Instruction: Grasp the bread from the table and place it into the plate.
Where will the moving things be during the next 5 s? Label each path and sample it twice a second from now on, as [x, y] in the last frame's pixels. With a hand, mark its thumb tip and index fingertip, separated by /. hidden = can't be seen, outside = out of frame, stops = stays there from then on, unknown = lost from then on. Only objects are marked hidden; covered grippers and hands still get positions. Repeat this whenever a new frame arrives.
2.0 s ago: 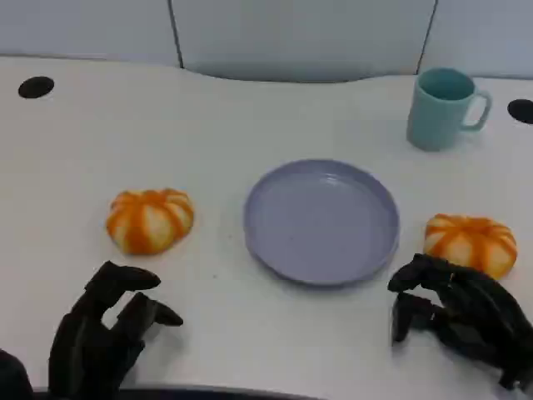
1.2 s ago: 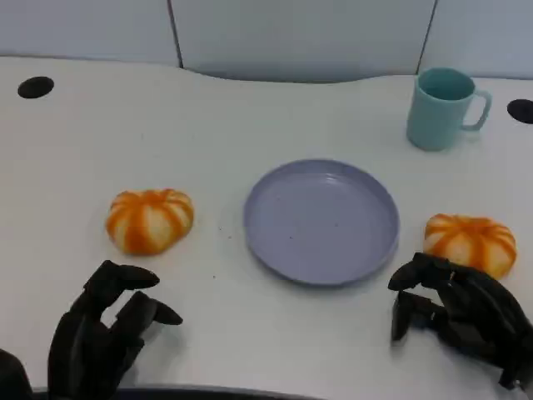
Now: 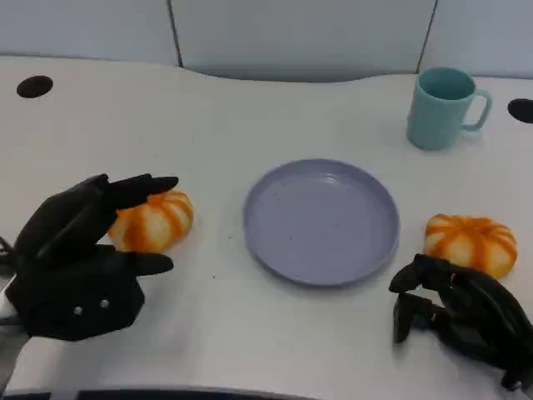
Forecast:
orange striped bread roll: [150, 221] [150, 221] [150, 221] [150, 221] [150, 221] [150, 223] [151, 223] [168, 209] [206, 180] [250, 167] [291, 183]
left black robot hand: [172, 264]/[177, 180] [171, 261]/[177, 179] [174, 257]/[170, 178] [171, 265]/[171, 186] [169, 273]/[169, 194] [164, 272]/[164, 200] [156, 260]/[160, 201] [168, 245]/[172, 189] [202, 217]/[208, 165] [240, 206]/[252, 155] [274, 220]/[294, 169]

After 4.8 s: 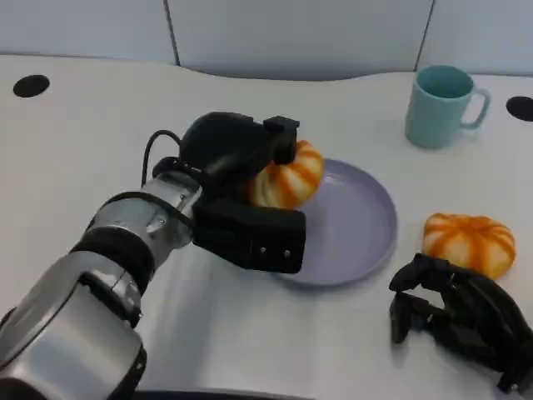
orange striped bread roll: [282, 175] [304, 196] [311, 201] [328, 203] [338, 229] [340, 235] stops
left black robot hand: [266, 213]/[284, 161] [285, 230]/[308, 182] [292, 233]/[315, 186] [307, 233]/[334, 184] [311, 233]/[337, 179] [312, 213]/[338, 145] [301, 200]/[308, 123] [259, 188]/[248, 130] [226, 251]/[207, 200] [201, 321]/[177, 272] [192, 329]/[167, 284]

